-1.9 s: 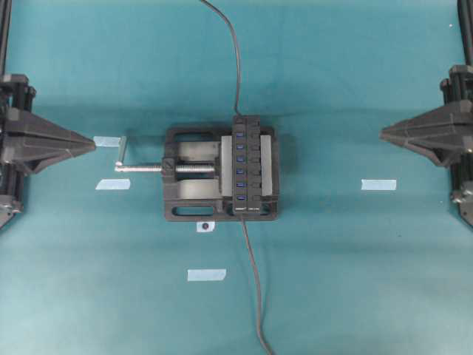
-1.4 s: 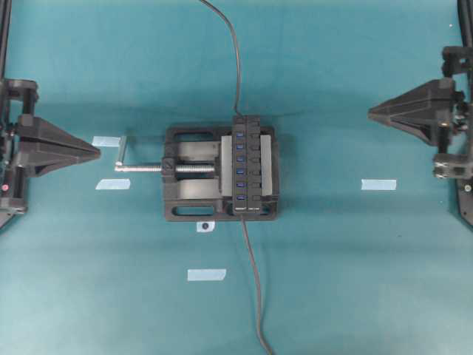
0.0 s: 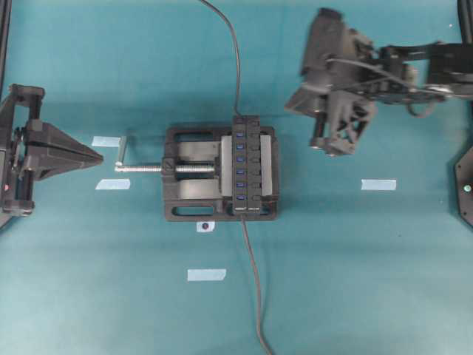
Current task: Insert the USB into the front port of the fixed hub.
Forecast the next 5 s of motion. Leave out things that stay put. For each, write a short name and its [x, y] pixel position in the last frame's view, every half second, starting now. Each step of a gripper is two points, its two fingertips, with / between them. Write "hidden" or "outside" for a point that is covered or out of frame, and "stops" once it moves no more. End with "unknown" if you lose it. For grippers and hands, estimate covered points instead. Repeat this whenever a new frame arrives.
robot's left gripper: [107, 160]/[107, 162] [106, 161]/[106, 163] [103, 159]/[103, 161] [101, 159]/[101, 161] [97, 157]/[97, 159] [92, 158]/[92, 160] [90, 157]/[90, 159] [90, 157]/[90, 159] [88, 157]/[88, 159] stops
robot's right gripper: [290, 106]/[290, 106] [273, 110]/[273, 110] [259, 111]/[260, 108] [249, 138]/[254, 95] [240, 140]/[245, 100] [236, 140]/[241, 101] [237, 134]/[241, 104] [238, 130]/[241, 108] [239, 120]/[240, 116] stops

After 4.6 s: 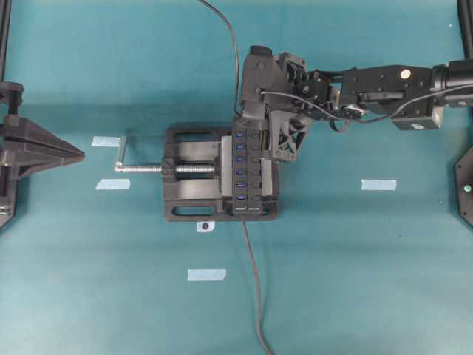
black USB plug with cable: [239, 120] [238, 118] [239, 119] [242, 131] [244, 150] [244, 167] [244, 179] [242, 183] [241, 187] [239, 192] [239, 192]
robot's right gripper: [240, 120]/[240, 116] [239, 119]/[240, 115] [237, 119]/[238, 115] [242, 131]/[242, 127] [241, 153]/[242, 149] [242, 167]/[242, 163] [242, 178]/[243, 174] [242, 184]/[243, 180] [242, 188]/[243, 185] stops

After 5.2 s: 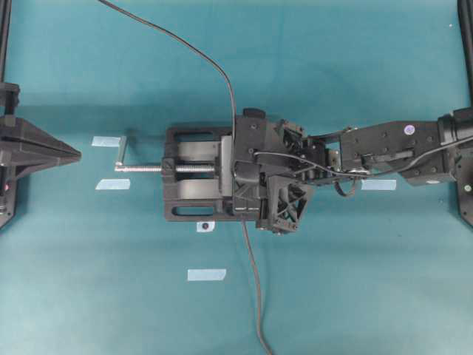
robot's right gripper: [239, 190]/[239, 187] [239, 190]/[240, 187] [241, 190]/[241, 186] [240, 191]/[241, 187] [240, 192]/[240, 189] [240, 194]/[240, 190] [240, 196]/[240, 193] [243, 198]/[243, 194] stops

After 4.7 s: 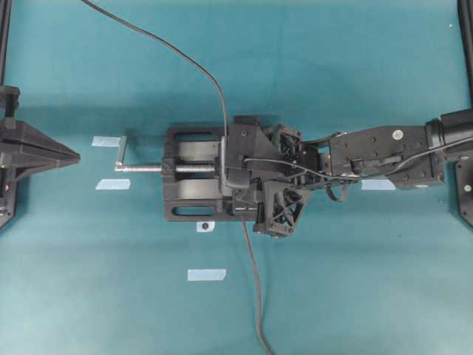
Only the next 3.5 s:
robot's right gripper: [244, 198]/[245, 195] [244, 198]/[244, 195] [246, 214]/[249, 186] [243, 220]/[248, 182] [245, 216]/[250, 178] [257, 206]/[262, 167] [263, 203]/[268, 164] [273, 202]/[277, 162]

